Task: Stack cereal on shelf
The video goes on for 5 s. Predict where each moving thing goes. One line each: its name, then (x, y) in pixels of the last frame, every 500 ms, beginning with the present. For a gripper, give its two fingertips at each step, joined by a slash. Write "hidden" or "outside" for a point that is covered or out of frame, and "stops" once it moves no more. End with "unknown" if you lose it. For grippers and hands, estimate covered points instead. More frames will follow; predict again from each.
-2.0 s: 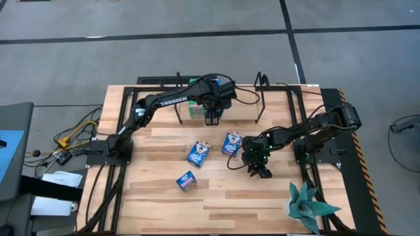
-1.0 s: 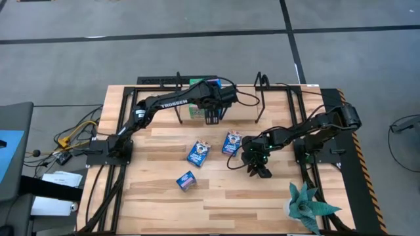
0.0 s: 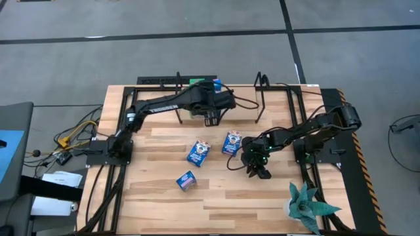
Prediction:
robot's left gripper: (212, 96)/(214, 106) (213, 101)/(218, 113) (214, 124)/(218, 139) (199, 162)/(200, 176) (176, 170)/(179, 184) (177, 172)/(183, 189) (182, 173)/(189, 188) (181, 174)/(187, 187) (183, 176)/(186, 183) (186, 175)/(188, 181) (199, 156)/(200, 163)
robot's right gripper: (249, 178)/(247, 174) (242, 167)/(242, 167) (234, 152)/(234, 152) (232, 152)/(232, 151) (233, 153)/(234, 149) (234, 156)/(235, 147) (236, 158)/(237, 149) (236, 156)/(237, 147) (235, 152)/(237, 144) (235, 154)/(237, 146) (227, 156)/(226, 146)

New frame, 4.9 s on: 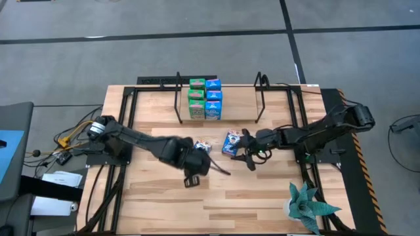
dark blue cereal box: hidden (210, 146) (214, 140) (214, 140) (214, 139) (214, 139) (214, 138) (215, 138) (215, 137) (215, 133) (221, 110)
robot's left gripper: (196, 161)/(197, 168) (207, 141)/(208, 148) (212, 136)/(213, 142) (213, 136)/(213, 142) (213, 135)/(213, 142) (213, 134)/(214, 140) (214, 133)/(214, 140) (212, 133)/(213, 140) (212, 133)/(213, 139) (212, 126)/(213, 136) (201, 90)/(206, 104)
robot's right gripper: (230, 158)/(229, 149) (220, 145)/(219, 130) (218, 144)/(217, 127) (215, 143)/(214, 128) (216, 143)/(215, 129) (215, 140)/(214, 126) (215, 142)/(214, 128) (215, 141)/(214, 127) (215, 139)/(214, 129) (213, 135)/(213, 129) (224, 105)/(224, 98)

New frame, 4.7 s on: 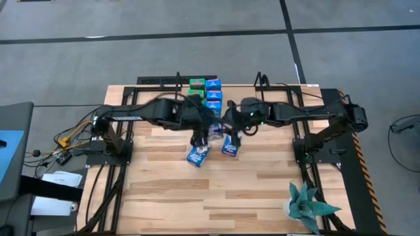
dark blue cereal box: (215, 130) (225, 96) (232, 78) (231, 83) (230, 86) (230, 87) stops
robot's left gripper: (208, 113)/(210, 126) (194, 79)/(200, 93) (184, 66)/(190, 80) (185, 62)/(189, 76) (185, 62)/(189, 76) (184, 61)/(189, 75) (184, 61)/(189, 75) (184, 62)/(188, 75) (184, 64)/(189, 77) (188, 108)/(189, 122) (196, 148)/(198, 154)
robot's right gripper: (214, 131)/(213, 124) (233, 84)/(235, 77) (234, 74)/(236, 69) (231, 79)/(233, 75) (231, 82)/(232, 78) (231, 84)/(232, 80) (230, 87)/(232, 81) (231, 88)/(232, 79) (233, 86)/(235, 76) (245, 80)/(247, 67) (245, 119)/(242, 107)

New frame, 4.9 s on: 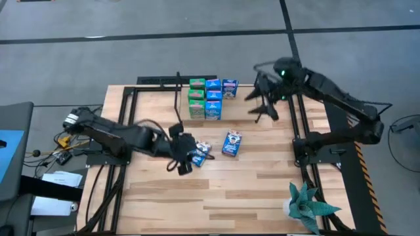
dark blue cereal box: (199, 153) (199, 153) (199, 153) (199, 153) (198, 153) (198, 153) (198, 154) (200, 162) (200, 166) (196, 164) (194, 162)
robot's left gripper: (196, 144)/(198, 153) (193, 157)/(193, 158) (202, 164)/(202, 164) (195, 176)/(195, 176) (192, 171)/(192, 171) (192, 172)/(192, 172) (188, 169)/(188, 169) (188, 163)/(188, 163) stops
robot's right gripper: (247, 114)/(244, 101) (239, 135)/(236, 124) (235, 140)/(233, 128) (235, 146)/(232, 134) (212, 149)/(211, 142) (208, 146)/(208, 145) (211, 151)/(211, 150) (213, 159)/(213, 159) (212, 160)/(212, 159) (213, 159)/(213, 158) (209, 160)/(204, 149)

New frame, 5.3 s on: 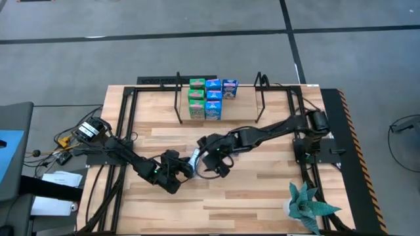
dark blue cereal box: (195, 162) (198, 164) (204, 165) (209, 165) (213, 166) stops
robot's left gripper: (191, 157)/(191, 157) (197, 158)/(197, 158) (194, 165)/(194, 165) (195, 162)/(195, 162) (204, 167)/(204, 167) (206, 172)/(206, 172) (203, 174)/(203, 174) (199, 173)/(199, 173) (200, 172)/(200, 172) (204, 161)/(204, 161) (211, 165)/(211, 165)
robot's right gripper: (204, 171)/(196, 159) (202, 167)/(194, 156) (214, 168)/(203, 160) (215, 171)/(204, 163) (218, 161)/(211, 152) (219, 159)/(214, 151) (222, 169)/(215, 161) (222, 166)/(215, 158) (225, 170)/(217, 162) (223, 168)/(215, 160) (224, 164)/(217, 155)

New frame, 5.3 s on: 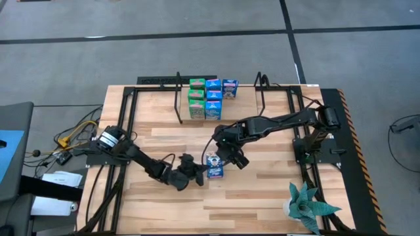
robot's left gripper: (207, 168)/(207, 168) (204, 169)/(204, 169) (206, 170)/(206, 170) (200, 170)/(200, 170) (206, 159)/(206, 159) (206, 158)/(206, 158) (207, 156)/(207, 156) (206, 157)/(206, 157) (206, 164)/(206, 164) (206, 168)/(206, 168) (207, 169)/(207, 169)
robot's right gripper: (225, 164)/(218, 155) (226, 165)/(218, 156) (225, 164)/(218, 155) (227, 165)/(218, 157) (231, 164)/(223, 156) (234, 166)/(231, 161) (231, 166)/(229, 162) (225, 161)/(224, 161) (218, 171)/(218, 171) (214, 174)/(214, 174) (217, 165)/(216, 164)

